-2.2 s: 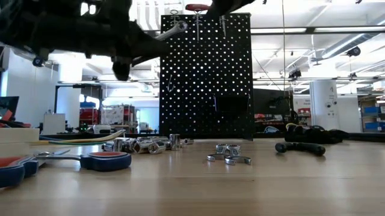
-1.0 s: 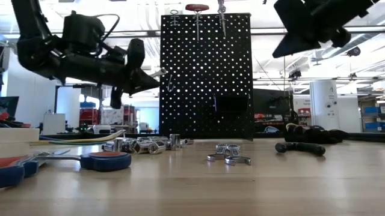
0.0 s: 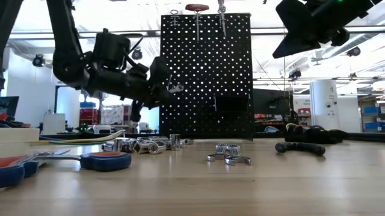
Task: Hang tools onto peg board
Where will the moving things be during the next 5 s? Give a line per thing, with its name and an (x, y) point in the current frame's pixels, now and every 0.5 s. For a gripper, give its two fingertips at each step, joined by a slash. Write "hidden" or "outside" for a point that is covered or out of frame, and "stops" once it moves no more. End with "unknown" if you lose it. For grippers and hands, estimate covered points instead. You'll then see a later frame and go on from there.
silver combination wrench: (161, 95) (158, 90) (155, 93) (154, 97) (161, 106) (167, 111) stops
large silver combination wrench: (236, 154) (236, 154) (236, 154) (236, 154) (236, 154) (236, 154) (236, 154) (236, 154) (236, 154) (263, 154) (261, 153)
dark-handled pliers: (300, 148) (300, 148) (300, 148) (300, 148) (300, 148) (300, 148) (300, 148) (300, 148) (300, 148) (310, 148) (310, 148)
robot's left gripper: (178, 99)/(178, 99) (171, 92)/(171, 92) (169, 98)/(169, 98) (168, 102)/(168, 102) (166, 109)/(169, 105) (163, 121)/(171, 112) (152, 112)/(155, 101) (153, 91)/(151, 79) (149, 100)/(146, 88) stops
robot's right gripper: (275, 55)/(275, 55) (275, 56)/(275, 56) (276, 57)/(276, 57) (276, 57)/(276, 57) (276, 57)/(276, 57) (276, 57)/(276, 57) (276, 77)/(276, 77) (247, 106)/(246, 106) (245, 151)/(231, 144) (271, 129)/(259, 128) (286, 151)/(269, 148)

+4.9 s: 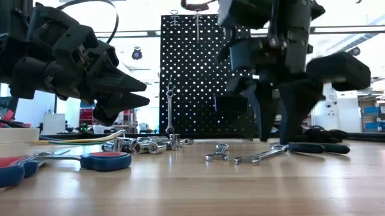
large silver combination wrench: (263, 154) (254, 149) (250, 135) (245, 145) (246, 148) (241, 135) (234, 119) (227, 103) (216, 90) (218, 91) (217, 83)
robot's left gripper: (148, 102)/(146, 90) (153, 99)/(151, 87) (155, 95)/(152, 82) (192, 97)/(192, 86) (198, 100)/(199, 93) (190, 110)/(191, 104) (192, 107)/(193, 100) (207, 82)/(206, 73) (209, 84)/(209, 73) (211, 81)/(212, 74) (206, 89)/(204, 83)
robot's right gripper: (283, 143)/(266, 141) (288, 163)/(284, 162) (271, 124)/(271, 124) (259, 108)/(259, 108) (247, 129)/(245, 128) (263, 158)/(260, 155) (262, 147)/(262, 147) (241, 104)/(241, 104) (227, 81)/(227, 81) (234, 82)/(234, 82) (229, 74)/(229, 74)

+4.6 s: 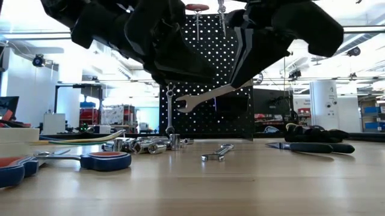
large silver combination wrench: (219, 92) (216, 80) (209, 71) (202, 63) (173, 80) (168, 87) (165, 92) (162, 96) (159, 102) (165, 106) (170, 111)
robot's left gripper: (211, 79)/(213, 74) (204, 91)/(203, 85) (207, 86)/(207, 86) (199, 75)/(199, 75) (174, 87)/(175, 87) (171, 91)/(171, 91) (169, 96)/(169, 96) (170, 98)/(170, 98) (162, 106)/(163, 105) (163, 112)/(169, 105) (155, 119)/(159, 110)
robot's right gripper: (234, 83)/(234, 83) (228, 72)/(228, 72) (230, 67)/(230, 67) (237, 23)/(240, 24) (254, 24)/(257, 27) (263, 47)/(266, 48) (263, 48)/(267, 48) (263, 48)/(267, 48) (263, 48)/(266, 49) (262, 49)/(266, 49) (254, 73)/(257, 73)

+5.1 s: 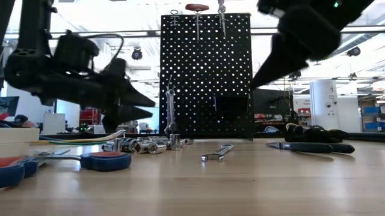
silver combination wrench: (219, 152) (219, 152) (219, 152) (217, 152) (222, 150) (230, 149) (233, 149) (241, 148) (239, 148) (236, 149) (235, 149)
robot's left gripper: (152, 115)/(155, 106) (155, 94)/(151, 82) (158, 87)/(153, 76) (156, 92)/(150, 80) (159, 82)/(152, 69) (197, 78)/(192, 64) (185, 102)/(182, 90) (183, 107)/(180, 97) (208, 82)/(208, 72) (196, 107)/(197, 100) (189, 116)/(192, 109)
robot's right gripper: (250, 88)/(251, 86) (223, 131)/(218, 128) (227, 153)/(220, 150) (244, 162)/(244, 161) (245, 109)/(245, 109) (244, 106)/(243, 106) (254, 166)/(247, 162) (251, 132)/(251, 132) (240, 109)/(240, 109) (258, 141)/(253, 139) (270, 158)/(268, 158)

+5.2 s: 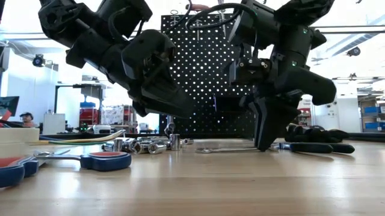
silver combination wrench: (236, 149) (235, 149) (235, 149) (234, 149) (233, 149) (239, 150) (243, 151) stops
chrome socket: (175, 142) (175, 142) (175, 142) (177, 142) (177, 142) (183, 142) (199, 144) (213, 143) (220, 141) (224, 140) (227, 140)
robot's left gripper: (189, 115)/(192, 108) (202, 94)/(204, 86) (205, 112)/(208, 106) (222, 152)/(229, 153) (229, 152)/(235, 153) (239, 148)/(244, 147) (235, 150)/(241, 149) (240, 142)/(245, 141) (266, 100)/(271, 96) (270, 69)/(275, 61) (251, 87)/(256, 80)
robot's right gripper: (267, 157)/(267, 156) (250, 117)/(249, 117) (256, 116)/(256, 116) (263, 150)/(257, 135) (260, 148)/(255, 136) (248, 146)/(243, 133) (251, 130)/(252, 127) (257, 88)/(259, 102) (269, 36)/(265, 50) (269, 9)/(262, 25) (262, 38)/(258, 51)

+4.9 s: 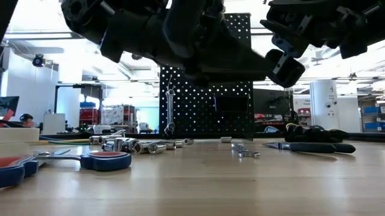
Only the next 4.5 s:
silver combination wrench: (244, 151) (244, 151) (252, 150) (260, 150) (259, 150) (252, 150) (252, 149) (254, 145) (257, 142) (253, 130)
robot's left gripper: (264, 74)/(269, 66) (220, 138)/(225, 136) (229, 145)/(235, 145) (239, 165)/(247, 167) (235, 165)/(243, 166) (234, 161)/(244, 162) (236, 161)/(245, 162) (235, 162)/(244, 163) (235, 161)/(244, 161) (217, 141)/(225, 139)
robot's right gripper: (269, 12)/(263, 25) (260, 126)/(268, 136) (240, 148)/(251, 156) (234, 145)/(242, 153) (256, 154)/(259, 160) (252, 152)/(252, 154) (250, 156)/(253, 158) (229, 148)/(235, 155) (240, 156)/(241, 157) (232, 119)/(232, 119)

